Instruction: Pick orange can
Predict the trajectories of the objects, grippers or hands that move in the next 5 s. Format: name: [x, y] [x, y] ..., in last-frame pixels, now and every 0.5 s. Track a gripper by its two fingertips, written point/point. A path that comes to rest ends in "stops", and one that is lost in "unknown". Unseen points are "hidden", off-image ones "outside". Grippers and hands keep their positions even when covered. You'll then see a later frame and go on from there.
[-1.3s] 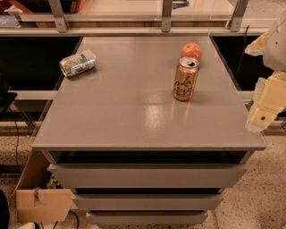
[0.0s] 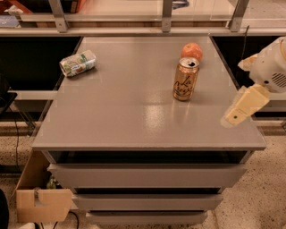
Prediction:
orange LaCroix can: [186, 79] [186, 79] [186, 79] [186, 79] [186, 79] [186, 79] [186, 79] [186, 78] [188, 74] [190, 67] [191, 57]
robot gripper: [225, 123]/[240, 65] [219, 120]/[235, 63] [214, 117]/[231, 61] [197, 113]/[216, 61] [182, 110]/[204, 62] [176, 109]/[197, 66] [173, 104]/[191, 68] [171, 96]/[185, 72] [173, 86]/[184, 70] [175, 79]/[187, 62] [175, 72]/[189, 53]

